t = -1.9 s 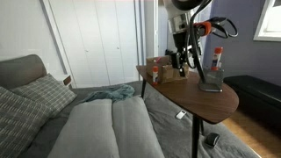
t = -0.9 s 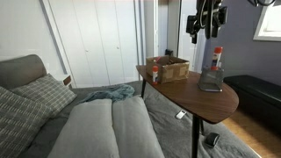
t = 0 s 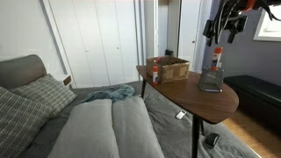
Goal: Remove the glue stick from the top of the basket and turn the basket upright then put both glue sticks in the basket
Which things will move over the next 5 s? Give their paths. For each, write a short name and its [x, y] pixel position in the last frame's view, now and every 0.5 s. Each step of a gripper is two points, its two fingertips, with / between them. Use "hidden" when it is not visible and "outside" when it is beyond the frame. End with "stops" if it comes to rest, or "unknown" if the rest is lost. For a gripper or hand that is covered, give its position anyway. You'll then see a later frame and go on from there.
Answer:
orange-capped glue stick: [216, 59] [216, 59] [216, 59] [207, 61] [192, 68] [181, 77] [173, 82] stops
grey mesh basket: [211, 80] [211, 80] [211, 80] [206, 82] [201, 85] stops
gripper: [229, 43]/[210, 45] [224, 51]/[209, 53] [219, 55]/[213, 56] [209, 57]/[204, 58] [194, 64]/[189, 66] [181, 74]/[177, 75] [174, 78]/[170, 80] [182, 64]/[170, 68] [207, 58]/[190, 62] [215, 63]/[198, 67] [210, 66]/[195, 70]

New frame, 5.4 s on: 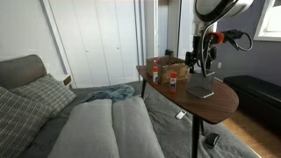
grey mesh basket: [201, 85] [206, 84] [206, 78] [205, 77] [202, 76] [203, 76] [211, 80] [227, 86] stops
gripper: [207, 69]/[192, 73] [208, 73]/[196, 76] [210, 67]/[199, 70] [208, 67]/[200, 70] [206, 66]/[201, 68] [206, 67]/[202, 69] [208, 68]/[203, 71] [207, 67]/[201, 70] [215, 67]/[204, 71] [238, 64]/[223, 71] [236, 69]/[221, 77]

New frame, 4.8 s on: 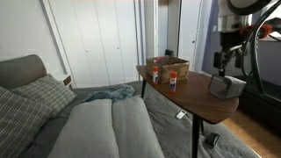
grey mesh basket: [227, 87] [227, 87] [222, 85] [217, 83] [210, 80] [204, 78] [202, 81] stops
gripper: [237, 68]/[222, 75] [233, 72]/[217, 80] [228, 78]/[220, 82] [223, 77]/[221, 78] [215, 82]/[215, 82] [209, 82]/[209, 82] [210, 80]/[204, 81] [214, 71]/[198, 73] [210, 53]/[192, 57] [189, 48]/[174, 53] [170, 56]/[159, 62]

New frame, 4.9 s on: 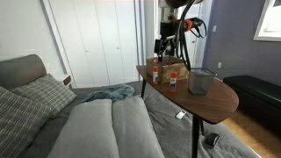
orange-capped glue stick: [155, 75] [155, 75] [155, 75] [155, 75] [155, 75] [156, 74] [157, 73] [168, 64] [185, 52] [199, 50] [199, 61]
gripper: [172, 55]/[161, 61] [160, 61]/[152, 66] [156, 64]/[152, 70] [156, 65]/[153, 71] [156, 67]/[154, 72] [156, 71]/[155, 73] [156, 70]/[155, 72] [163, 56]/[162, 58] [182, 38]/[181, 40] [202, 44]/[200, 46] [204, 58]/[202, 60]

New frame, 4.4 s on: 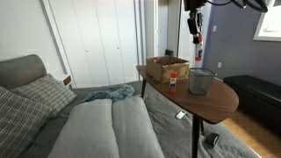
orange-capped glue stick: [173, 82] [173, 82] [173, 82] [173, 82] [173, 82] [173, 82] [173, 82] [173, 82] [173, 81] [174, 76] [179, 60]
orange-capped glue stick: [199, 48] [199, 59] [199, 70] [199, 78] [200, 82] stops
gripper: [199, 42]/[197, 43] [205, 55]/[203, 57] [201, 65]/[198, 67] [200, 70]/[197, 72] [202, 63]/[195, 67] [197, 57]/[189, 62] [186, 65]/[180, 71] [179, 70]/[175, 76] [174, 74]/[172, 77] [173, 74]/[172, 76] [178, 60]/[176, 61]

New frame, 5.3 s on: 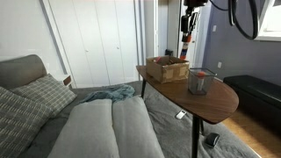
orange-capped glue stick: [185, 48] [197, 50] [202, 54] [205, 60] [205, 61] [205, 61] [205, 62] [204, 64] [202, 69] [199, 72] [199, 76]
gripper: [187, 40]/[185, 42] [201, 40]/[198, 41] [206, 49]/[203, 51] [207, 54]/[204, 56] [208, 54]/[204, 55] [207, 53]/[204, 55] [208, 53]/[204, 54] [207, 56]/[204, 58] [203, 61]/[200, 63] [201, 65]/[197, 67] [201, 64]/[195, 67]

